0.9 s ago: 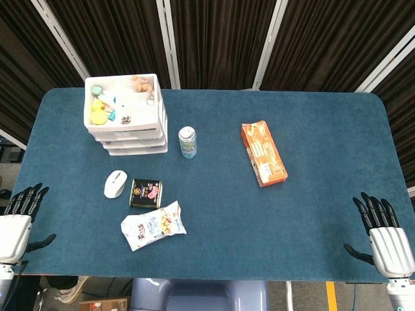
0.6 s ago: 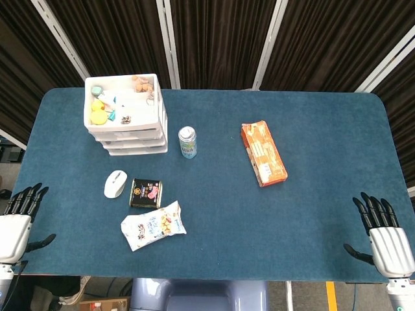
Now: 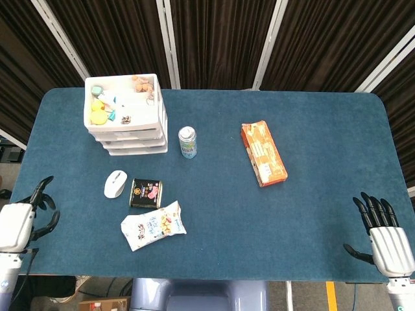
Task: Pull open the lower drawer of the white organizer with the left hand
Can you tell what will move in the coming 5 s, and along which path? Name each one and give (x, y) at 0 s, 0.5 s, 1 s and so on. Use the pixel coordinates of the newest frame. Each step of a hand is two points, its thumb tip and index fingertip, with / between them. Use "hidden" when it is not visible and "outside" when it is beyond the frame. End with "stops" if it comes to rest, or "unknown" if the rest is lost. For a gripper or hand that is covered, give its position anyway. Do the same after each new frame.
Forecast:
clear lower drawer of the white organizer: (134, 133) (134, 133) (134, 133) (134, 133) (134, 133) (135, 132) (135, 132) (134, 137) (134, 144) stops
left robot hand: (58, 212)/(53, 177) (99, 180)/(99, 155) (128, 168)/(126, 147) (134, 162)/(130, 144) (138, 161)/(134, 145) (144, 157)/(141, 143) (147, 156)/(146, 144) (145, 165)/(146, 152) (138, 174)/(142, 162) (127, 175)/(133, 159) (124, 168)/(127, 152)

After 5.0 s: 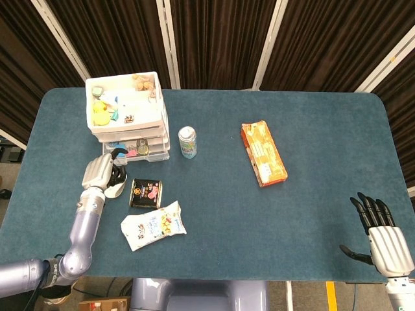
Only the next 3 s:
clear lower drawer of the white organizer: (134, 144) (135, 144) (136, 149) (136, 154) stops
left robot hand: (124, 168)/(127, 152) (128, 167)/(131, 155) (128, 170)/(133, 162) (127, 176)/(133, 170) (126, 177)/(133, 171) (121, 192)/(117, 153) (99, 201)/(93, 154)

